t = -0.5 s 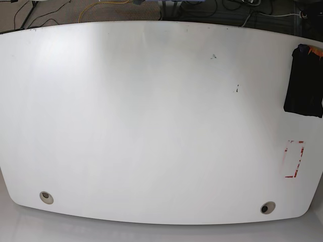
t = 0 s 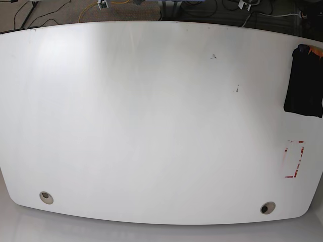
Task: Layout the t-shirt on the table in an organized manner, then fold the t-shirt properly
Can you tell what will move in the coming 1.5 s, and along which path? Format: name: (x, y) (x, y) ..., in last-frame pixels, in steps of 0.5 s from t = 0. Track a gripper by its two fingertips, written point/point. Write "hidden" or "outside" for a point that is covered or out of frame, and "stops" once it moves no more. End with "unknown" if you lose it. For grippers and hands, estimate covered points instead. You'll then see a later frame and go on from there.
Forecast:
robot's left gripper: outside (240, 1)/outside (235, 2)/(226, 1) (231, 2)/(222, 1)
robot's right gripper: outside (120, 2)/(117, 2) (120, 10)/(117, 10) (120, 12)/(118, 12)

